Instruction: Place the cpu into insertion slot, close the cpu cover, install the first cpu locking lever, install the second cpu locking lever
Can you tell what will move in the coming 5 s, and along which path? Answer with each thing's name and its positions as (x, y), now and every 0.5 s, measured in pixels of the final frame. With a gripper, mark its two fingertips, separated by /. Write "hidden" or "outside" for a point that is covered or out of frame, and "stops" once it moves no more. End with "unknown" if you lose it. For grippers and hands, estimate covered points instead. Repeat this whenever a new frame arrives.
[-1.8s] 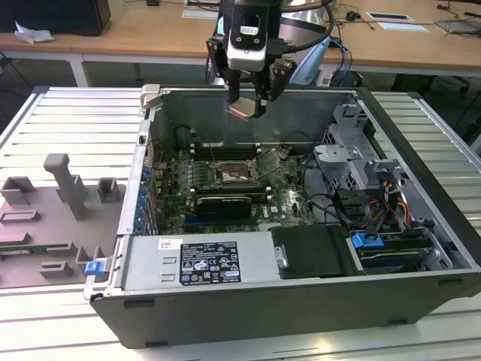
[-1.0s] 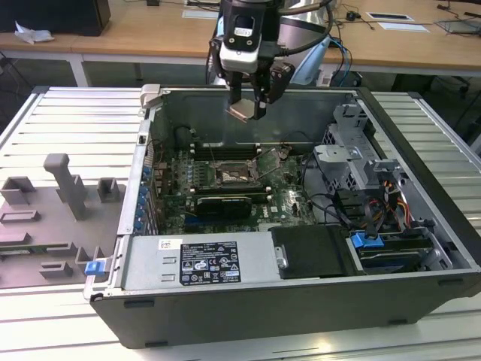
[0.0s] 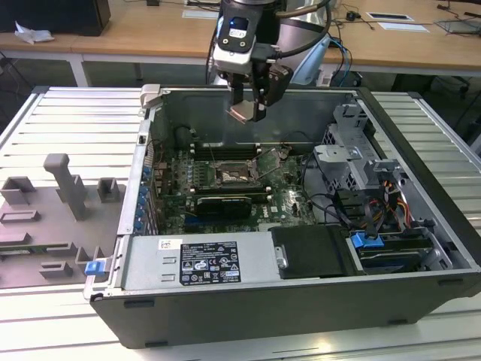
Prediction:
square silver CPU: (243, 111) (243, 112) (244, 113) (244, 114) (244, 115) (245, 117) (245, 118) (245, 120) (245, 123) (244, 125) (244, 129)
gripper: (257, 121)/(239, 109) (257, 122)/(239, 109) (257, 124)/(241, 110) (257, 125)/(242, 111) (256, 126)/(243, 111) (256, 127)/(244, 112) (255, 129)/(244, 114) (255, 131)/(244, 116) (254, 134)/(244, 118) (254, 138)/(244, 122) (253, 141)/(244, 125)

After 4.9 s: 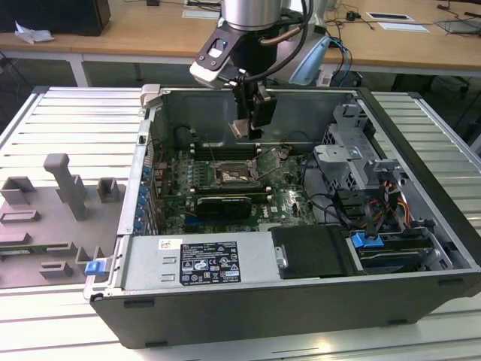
square silver CPU: (244, 128) (244, 131) (243, 136) (241, 143) (239, 148) (237, 153) (236, 155) (236, 156) (236, 159) (236, 161) (235, 164)
gripper: (253, 140)/(244, 125) (252, 143)/(245, 127) (251, 149)/(245, 133) (247, 156)/(242, 139) (245, 161)/(241, 145) (242, 166)/(238, 150) (241, 168)/(238, 152) (241, 169)/(238, 153) (240, 173)/(237, 157) stops

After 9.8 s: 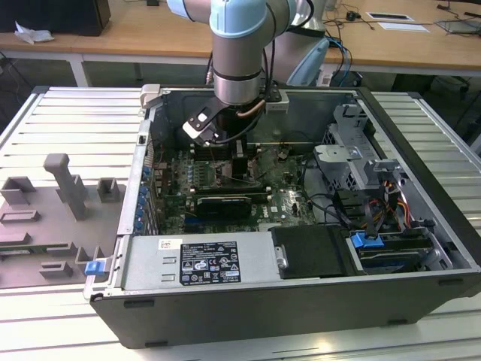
gripper: (237, 182)/(235, 167) (237, 182)/(235, 168) (237, 183)/(235, 166) (238, 179)/(235, 163) (237, 173)/(236, 168) (237, 169)/(237, 169) (237, 168)/(237, 168) (237, 167)/(237, 167) (239, 166)/(239, 166) (239, 164)/(239, 164) (241, 159)/(241, 159)

